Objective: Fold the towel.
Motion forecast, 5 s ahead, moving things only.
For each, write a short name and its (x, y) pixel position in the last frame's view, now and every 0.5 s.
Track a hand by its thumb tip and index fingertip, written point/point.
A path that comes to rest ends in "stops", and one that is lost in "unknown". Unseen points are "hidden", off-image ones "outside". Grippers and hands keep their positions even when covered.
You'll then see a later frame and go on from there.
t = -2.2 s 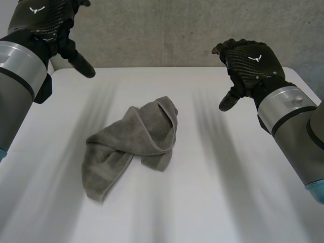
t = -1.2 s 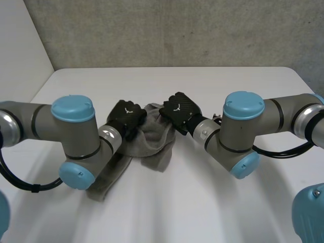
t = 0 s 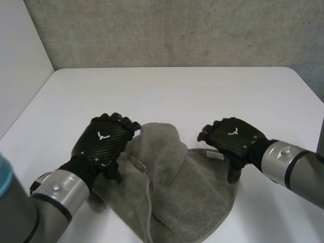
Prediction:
gray towel: (163, 184) (163, 184) (163, 184) (158, 136) (155, 121) (154, 128) (153, 136) (153, 136) (153, 137) (156, 128) (157, 104)
left robot hand: (119, 181)/(139, 127) (120, 186)/(147, 149) (123, 189)/(147, 160) (113, 102)/(125, 76) (110, 91)/(119, 65) (112, 130)/(122, 102) (114, 169)/(125, 139) (106, 169)/(118, 149) (98, 170)/(111, 158) (77, 141)/(89, 125) (53, 85)/(61, 68)
right robot hand: (232, 181)/(199, 139) (241, 177)/(215, 148) (238, 171)/(223, 158) (254, 100)/(244, 88) (255, 92)/(246, 80) (245, 126)/(235, 113) (236, 161)/(225, 146) (235, 164)/(224, 150) (234, 167)/(223, 153) (260, 123)/(251, 111) (280, 53)/(271, 45)

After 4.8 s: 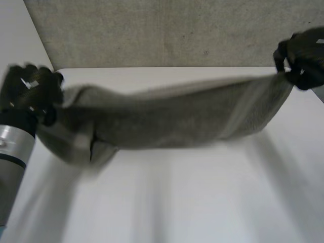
gray towel: (162, 118) (150, 84) (153, 106) (155, 120) (155, 120) (162, 123) (173, 135) (167, 139) stops
left robot hand: (51, 120)/(60, 100) (56, 33)/(63, 21) (80, 106)/(88, 88) (93, 152)/(102, 130) (89, 153)/(98, 134) (71, 137)/(80, 115) (66, 155)/(75, 132) (78, 136)/(84, 113) (73, 130)/(78, 91) (70, 152)/(75, 107) (73, 154)/(77, 109)
right robot hand: (289, 78)/(279, 69) (266, 15)/(258, 8) (248, 91)/(238, 80) (238, 138)/(228, 125) (239, 142)/(230, 130) (272, 112)/(264, 101) (300, 106)/(291, 99) (261, 118)/(250, 104) (258, 123)/(247, 97) (255, 147)/(241, 121) (272, 146)/(263, 131)

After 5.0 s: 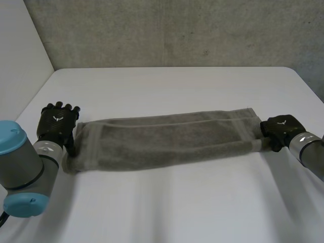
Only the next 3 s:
gray towel: (166, 141) (216, 147) (187, 149) (175, 149) (184, 151) (184, 154) (173, 158)
left robot hand: (73, 154)/(77, 109) (76, 145)/(80, 99) (94, 133)/(99, 84) (121, 140)/(132, 91) (124, 140)/(135, 90) (122, 115)/(131, 59) (133, 151)/(141, 99)
right robot hand: (272, 146)/(263, 131) (323, 126)/(321, 106) (225, 148)/(206, 121) (231, 177)/(210, 138) (247, 173)/(232, 151) (237, 139)/(221, 117) (205, 165)/(187, 129)

